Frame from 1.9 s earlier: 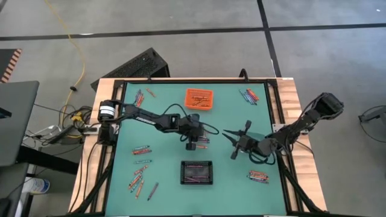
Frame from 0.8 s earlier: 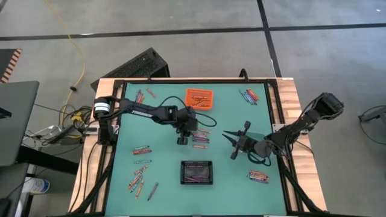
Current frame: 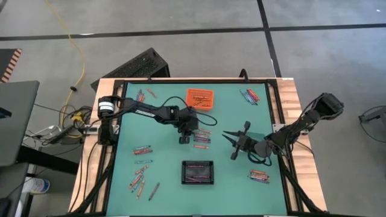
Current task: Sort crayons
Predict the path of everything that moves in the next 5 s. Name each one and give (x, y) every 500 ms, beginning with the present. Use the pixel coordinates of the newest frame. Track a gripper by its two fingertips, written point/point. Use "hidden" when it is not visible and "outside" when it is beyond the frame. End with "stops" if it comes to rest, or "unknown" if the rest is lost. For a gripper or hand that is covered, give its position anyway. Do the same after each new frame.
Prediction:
teal crayon: (202, 133) (201, 129) (209, 136) (230, 144) (245, 147) (247, 148) stops
orange crayon: (204, 131) (205, 124) (207, 115) (208, 112) (209, 112) hidden hidden (209, 112) stops
robot's left gripper: (193, 131)/(193, 134) (193, 130)/(193, 131) (204, 133)/(203, 134) (227, 143)/(227, 143) (247, 140)/(247, 141) (243, 135)/(243, 140) (208, 113)/(208, 118) (173, 115)/(174, 118) (160, 123)/(160, 127) (160, 123)/(160, 127) (157, 123)/(157, 127)
robot's right gripper: (223, 134)/(224, 132) (223, 134)/(224, 132) (222, 135)/(224, 132) (233, 149)/(234, 145) (253, 150)/(254, 146) (254, 147)/(254, 144) (247, 135)/(249, 131) (244, 104)/(247, 102) (251, 84)/(254, 83) (228, 87)/(228, 87) (244, 97)/(244, 97)

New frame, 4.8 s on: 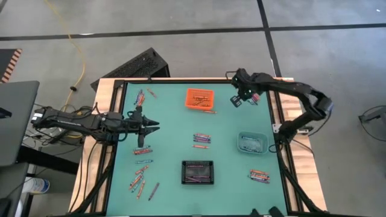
teal crayon: hidden hidden (244, 95) (244, 95) (236, 102) stops
purple crayon: (250, 98) (250, 98) (250, 98) (250, 98) (244, 101) stops
robot's left gripper: (159, 124)/(160, 127) (156, 123)/(156, 127) (156, 124)/(156, 127) (156, 125)/(156, 128) (156, 125)/(156, 128) (155, 128)/(155, 131) (148, 123)/(148, 126) (150, 122)/(150, 125) stops
robot's right gripper: (241, 97)/(241, 97) (241, 96)/(243, 94) (243, 89)/(247, 87) (247, 90)/(250, 88) (243, 91)/(246, 89) (248, 95)/(251, 94) (251, 97)/(254, 95) (249, 97)/(252, 95) (247, 97)/(249, 95) (246, 99)/(249, 97) (246, 100)/(248, 99)

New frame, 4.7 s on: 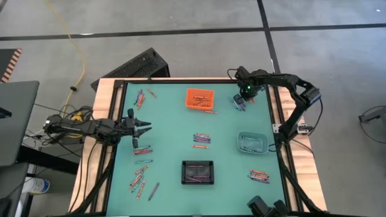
orange crayon: (249, 97) (250, 97) hidden hidden (198, 99) stops
robot's right gripper: (246, 99)/(249, 98) (245, 101)/(246, 100) (233, 95)/(233, 95) (204, 99)/(204, 99) (198, 99)/(199, 97) (197, 99)/(198, 97) (215, 148)/(215, 145) (240, 180)/(241, 176) (239, 175)/(240, 172) (233, 174)/(234, 172) (240, 176)/(241, 172)

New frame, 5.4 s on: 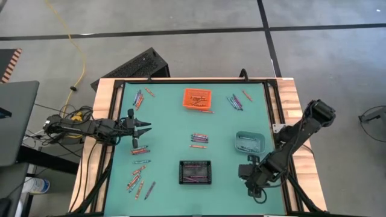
robot's right gripper: (245, 184)/(246, 177) (246, 182)/(246, 175) (246, 180)/(246, 174) (247, 177)/(247, 175) (244, 175)/(244, 175) (241, 154)/(241, 154) (242, 139)/(242, 138) (242, 142)/(242, 139) (244, 156)/(244, 153) (258, 179)/(258, 177) (260, 184)/(260, 181)

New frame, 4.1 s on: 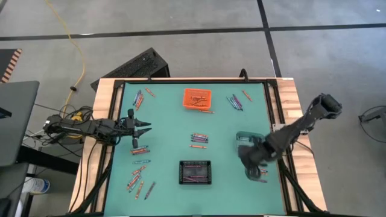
purple crayon: (258, 180) hidden hidden hidden hidden hidden hidden hidden (195, 170) stops
robot's right gripper: (247, 162)/(247, 160) (260, 181)/(260, 178) (259, 183)/(260, 181) (258, 184)/(259, 177) (256, 183)/(258, 176) (257, 182)/(257, 181) (233, 177)/(233, 177) (199, 170)/(199, 170) (197, 168)/(196, 164) (207, 151)/(207, 145) (225, 108)/(228, 105)

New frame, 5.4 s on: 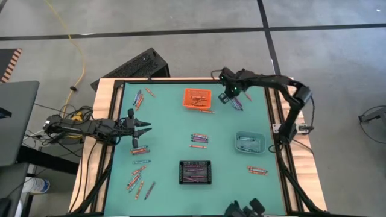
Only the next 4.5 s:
teal crayon: (231, 102) (231, 102) (231, 102) (232, 103) hidden hidden hidden hidden hidden (249, 145)
purple crayon: (238, 101) (238, 101) (238, 101) (243, 97) hidden (244, 94) stops
robot's right gripper: (228, 96)/(231, 94) (226, 98)/(229, 96) (227, 100)/(229, 98) (227, 103)/(227, 103) (225, 104)/(225, 104) (236, 134)/(236, 134) (245, 141)/(245, 139) (243, 144)/(244, 141) (206, 168)/(205, 164) (164, 181)/(163, 178)

